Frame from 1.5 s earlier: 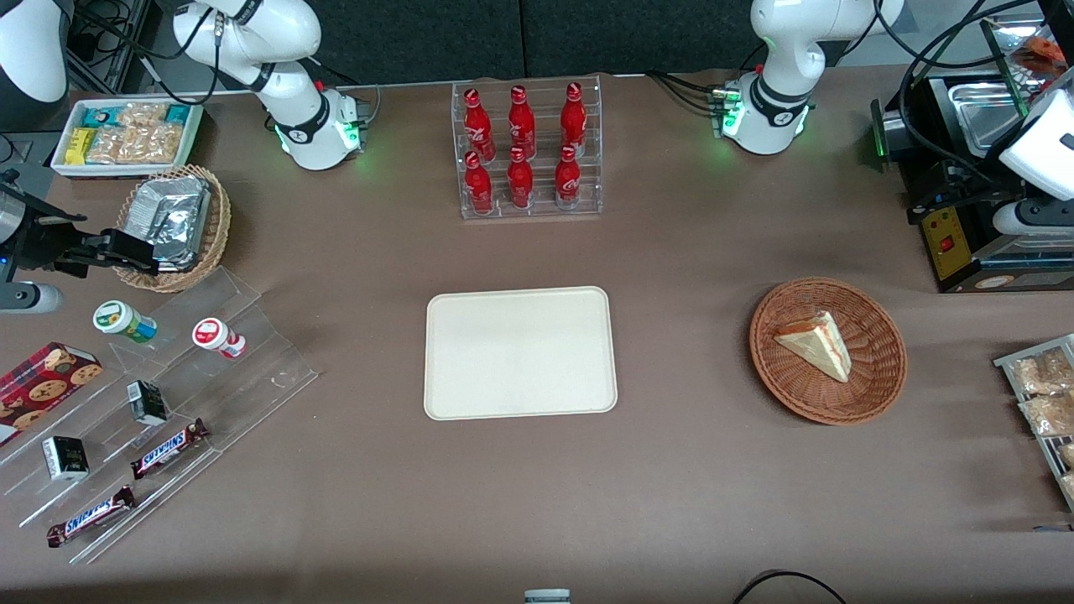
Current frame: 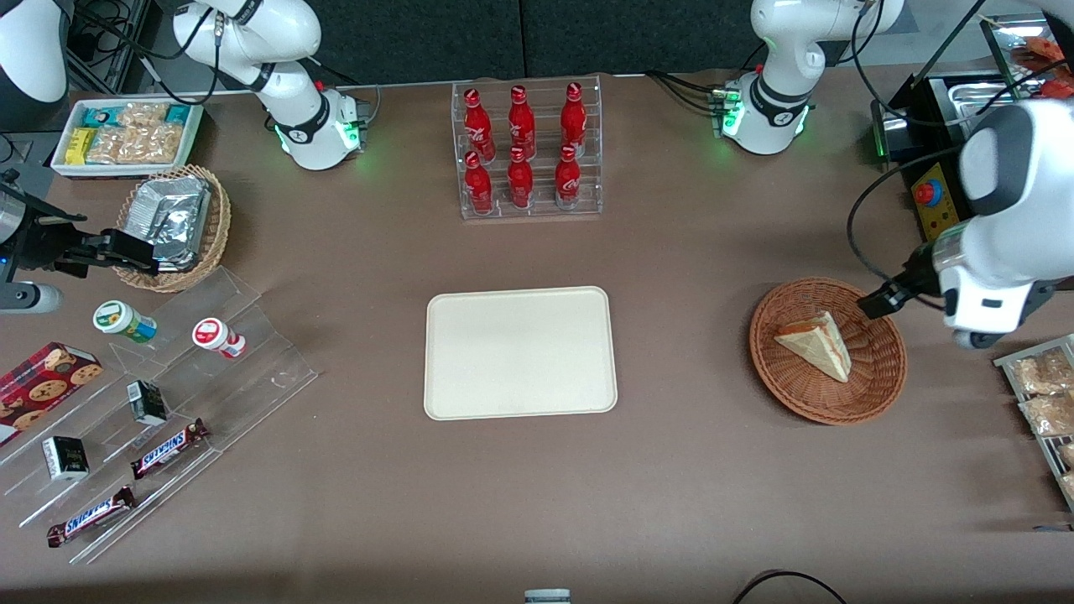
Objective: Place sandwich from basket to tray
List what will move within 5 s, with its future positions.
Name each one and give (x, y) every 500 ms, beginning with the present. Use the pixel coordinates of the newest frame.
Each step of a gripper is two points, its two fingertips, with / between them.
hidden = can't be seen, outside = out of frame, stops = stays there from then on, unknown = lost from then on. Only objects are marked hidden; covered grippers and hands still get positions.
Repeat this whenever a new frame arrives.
triangular sandwich: (817, 346) (817, 346) (817, 350) (822, 352) (816, 351) (765, 337) (629, 325) (573, 343) (551, 349) (528, 355) (525, 355)
gripper: (864, 304)/(905, 270) (833, 331)/(863, 294) (809, 341)/(836, 307) (803, 344)/(826, 315) (821, 345)/(830, 332) (755, 327)/(767, 313) (613, 291)/(623, 286) (541, 334)/(550, 332) (520, 330)/(528, 330) (526, 338)/(535, 338) (527, 351)/(567, 348)

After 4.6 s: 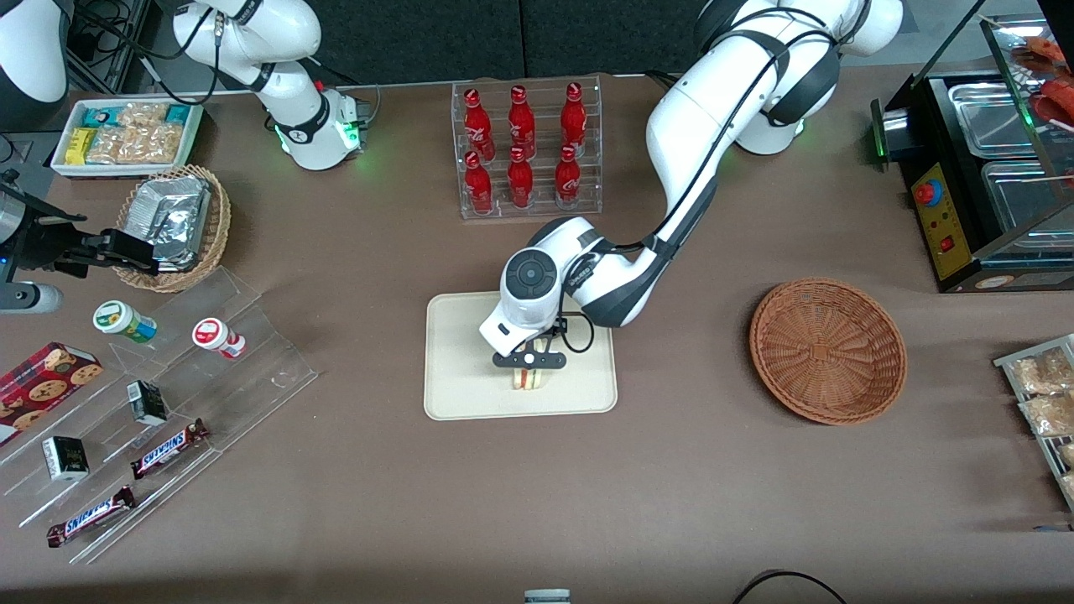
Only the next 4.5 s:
gripper: (525, 338)/(536, 338) (537, 353)/(581, 349) (654, 340)/(707, 335) (770, 307)/(825, 306) (862, 259)/(922, 258) (900, 233)/(967, 232) (916, 237)/(985, 237) (926, 212)/(998, 212) stops

